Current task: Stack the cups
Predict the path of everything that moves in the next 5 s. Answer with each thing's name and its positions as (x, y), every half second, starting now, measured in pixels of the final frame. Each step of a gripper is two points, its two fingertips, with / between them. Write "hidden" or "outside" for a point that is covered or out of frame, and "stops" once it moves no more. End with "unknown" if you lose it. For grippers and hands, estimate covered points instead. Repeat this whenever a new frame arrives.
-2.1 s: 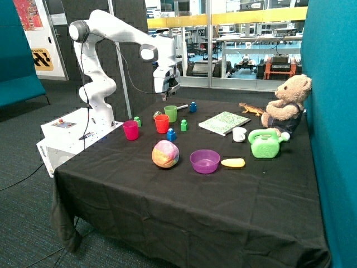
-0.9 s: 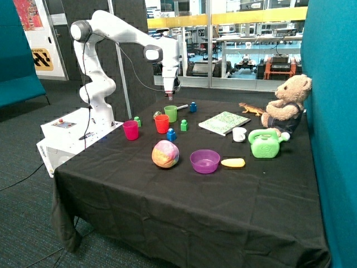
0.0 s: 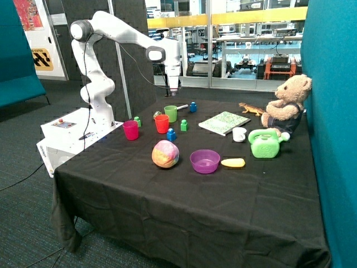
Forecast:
gripper: (174, 95)/(174, 94) (173, 95)/(172, 94) (171, 97)/(171, 96) (169, 100)/(169, 99) (168, 103)/(167, 102) (169, 106)/(169, 105) (172, 106)/(171, 105) (172, 107)/(170, 105) (171, 108)/(170, 107) stops

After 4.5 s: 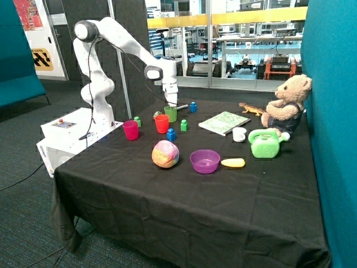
green cup: (171, 114) (171, 114) (171, 114) (172, 112) (172, 108) (172, 104) (171, 100) (165, 98) (158, 98) (151, 100) (146, 102)
gripper: (172, 110)/(171, 109) (173, 111)/(172, 109) (173, 110)/(172, 109) (172, 109)/(172, 109) (172, 104)/(172, 104) (173, 98)/(173, 98) (173, 94)/(173, 94) (168, 92)/(169, 92) (161, 93)/(161, 93) (154, 94)/(154, 94) (150, 97)/(150, 97)

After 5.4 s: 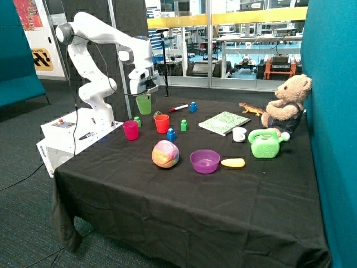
green cup: (144, 104) (141, 107) (137, 108) (132, 108) (129, 111) (127, 114) (128, 116) (130, 117) (130, 119) (131, 120) (131, 123)
gripper: (148, 100)/(148, 99) (145, 102)/(145, 102) (141, 103)/(141, 103) (136, 103)/(136, 103) (132, 106)/(132, 106) (132, 109)/(132, 109) (134, 111)/(134, 111) (134, 113)/(134, 112) (134, 115)/(134, 115) stops

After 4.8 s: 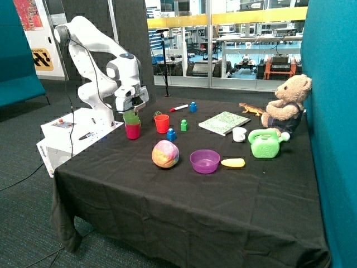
gripper: (135, 116)/(136, 115) (133, 117)/(138, 115) (138, 114)/(143, 111) (145, 112)/(150, 108) (153, 110)/(156, 107) (159, 110)/(162, 108) (164, 112)/(166, 109) (164, 114)/(166, 111) (161, 116)/(164, 113) stops

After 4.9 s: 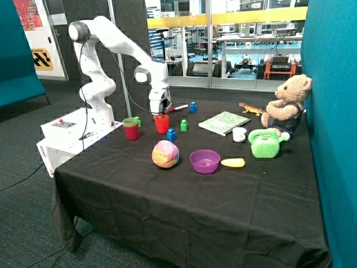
red cup: (162, 124) (162, 124) (162, 124) (162, 124) (162, 123) (162, 119) (160, 113) (155, 108) (149, 106) (142, 106) (135, 106)
gripper: (162, 118)/(164, 115) (162, 119)/(165, 116) (163, 120)/(166, 117) (165, 119)/(165, 118) (165, 119)/(165, 118) (165, 114)/(165, 114) (162, 108)/(162, 107) (158, 103)/(159, 103) (153, 100)/(153, 100) (145, 100)/(145, 100) (140, 101)/(140, 100)

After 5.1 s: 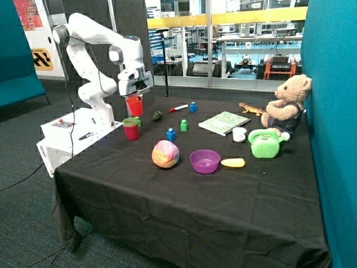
red cup: (135, 106) (133, 107) (130, 109) (128, 110) (127, 111) (127, 113) (128, 116) (131, 118) stops
gripper: (139, 101)/(140, 101) (137, 101)/(138, 101) (135, 104)/(135, 103) (132, 105)/(132, 105) (131, 106)/(132, 106) (132, 108)/(132, 108) (131, 111)/(132, 111) (135, 113)/(135, 113) stops

